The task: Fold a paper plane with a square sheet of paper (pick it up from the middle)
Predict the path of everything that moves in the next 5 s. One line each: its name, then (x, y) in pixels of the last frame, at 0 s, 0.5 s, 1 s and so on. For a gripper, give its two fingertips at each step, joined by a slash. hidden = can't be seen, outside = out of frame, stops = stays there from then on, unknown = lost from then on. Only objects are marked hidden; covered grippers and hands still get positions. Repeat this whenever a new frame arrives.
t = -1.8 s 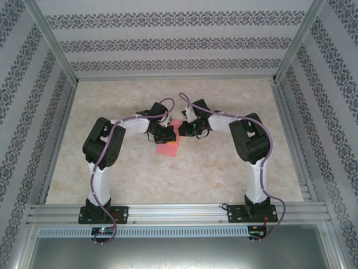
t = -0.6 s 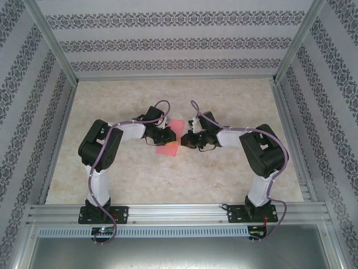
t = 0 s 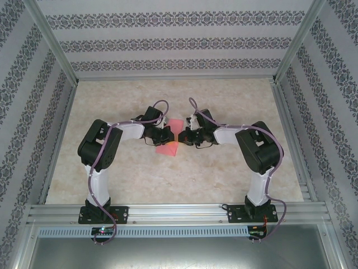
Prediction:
robot's left gripper: (174, 141)/(174, 141) (174, 139)/(174, 139) (173, 140)/(174, 140) (171, 133)/(171, 133) (168, 137)/(169, 137) (168, 136)/(168, 136) (167, 136)/(168, 136) (167, 136)/(168, 136) (167, 136)/(168, 136) (168, 135)/(169, 135) (172, 138)/(173, 137)
robot's right gripper: (177, 141)/(178, 141) (177, 140)/(177, 140) (178, 139)/(178, 139) (178, 139)/(178, 139) (177, 139)/(179, 139) (174, 141)/(176, 142) (173, 151)/(174, 151) (175, 149)/(176, 149) stops

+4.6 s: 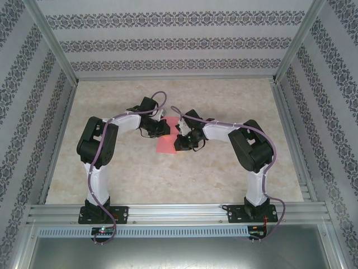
pink folded paper: (168, 134) (168, 134) (168, 134) (168, 134) (168, 134) (167, 134) (166, 135) (166, 135) (163, 133) (160, 132) (158, 131)
robot's left gripper: (169, 135)/(170, 134) (172, 139)/(173, 139) (171, 139)/(172, 139) (171, 139)/(172, 138) (171, 139)/(172, 138) (169, 137)/(170, 137) (163, 134)/(165, 134) (160, 127)/(161, 126) (170, 141)/(171, 140) (164, 137)/(165, 137) (161, 136)/(162, 135)
robot's right gripper: (176, 150)/(177, 150) (176, 150)/(177, 150) (178, 148)/(179, 148) (171, 144)/(172, 144) (173, 148)/(173, 148) stops

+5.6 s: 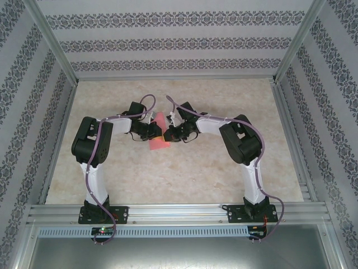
pink folded paper: (158, 131) (158, 132) (159, 134) (160, 135) (160, 135) (159, 134) (158, 133) (158, 128) (158, 121) (157, 116) (156, 119)
robot's left gripper: (161, 136)/(163, 135) (158, 135)/(160, 134) (151, 133)/(152, 133) (150, 131)/(151, 131) (147, 124)/(152, 122) (144, 134)/(152, 130) (146, 133)/(154, 128) (147, 127)/(153, 120) (154, 123)/(158, 115) (157, 118)/(160, 112) (157, 120)/(159, 117)
robot's right gripper: (164, 140)/(165, 141) (166, 143)/(167, 143) (167, 144)/(168, 144) (169, 147)/(169, 147) (168, 138)/(173, 138) (164, 138)/(168, 137) (163, 136)/(163, 136) (162, 123)/(162, 123) (160, 119)/(160, 119) stops

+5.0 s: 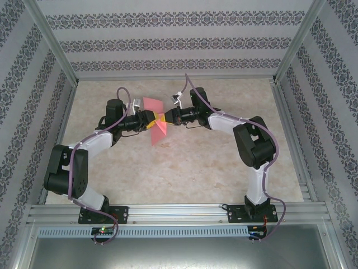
pink folded paper: (156, 119) (157, 117) (158, 115) (159, 114) (158, 115) (159, 113) (168, 116) (183, 122) (191, 129) (191, 138) (187, 144)
robot's left gripper: (157, 120)/(159, 117) (158, 120)/(158, 120) (158, 118)/(159, 117) (160, 116)/(160, 115) (160, 117)/(160, 116) (160, 118)/(161, 117) (160, 120)/(161, 119) (159, 123)/(162, 119) (158, 123)/(162, 117) (149, 124)/(154, 118) (142, 133)/(147, 127)
robot's right gripper: (161, 120)/(162, 120) (162, 119)/(164, 121) (167, 120)/(171, 124) (162, 117)/(165, 122) (162, 117)/(164, 121) (165, 118)/(166, 121) (165, 119)/(166, 121) (170, 125)/(170, 126) (204, 134)/(204, 134) (195, 141)/(197, 139) (177, 151)/(182, 149)

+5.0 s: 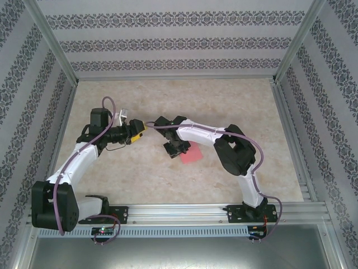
robot's left gripper: (142, 134)/(148, 128) (159, 133)/(164, 129) (180, 138)/(183, 137) (179, 147)/(182, 146) (179, 147)/(182, 147) (179, 147)/(182, 147) (179, 147)/(182, 147) (179, 147)/(182, 147) (177, 145)/(180, 144) (175, 144)/(177, 144) (175, 145)/(177, 144)
robot's right gripper: (176, 154)/(181, 152) (184, 143)/(193, 142) (200, 147)/(208, 149) (199, 146)/(206, 148) (195, 150)/(202, 152) (194, 151)/(198, 153) (194, 150)/(194, 150) (188, 149)/(188, 149) (185, 149)/(185, 149) stops

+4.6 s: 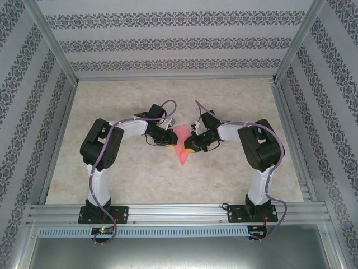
robot's right gripper: (184, 149)/(184, 149) (182, 149)/(183, 150) (182, 148)/(183, 149) (181, 148)/(181, 148) (181, 149)/(181, 149) (180, 148)/(181, 148) (179, 150)/(181, 151) (179, 151)/(180, 151) (178, 150)/(179, 151) (176, 148)/(180, 150) (176, 148)/(179, 150)

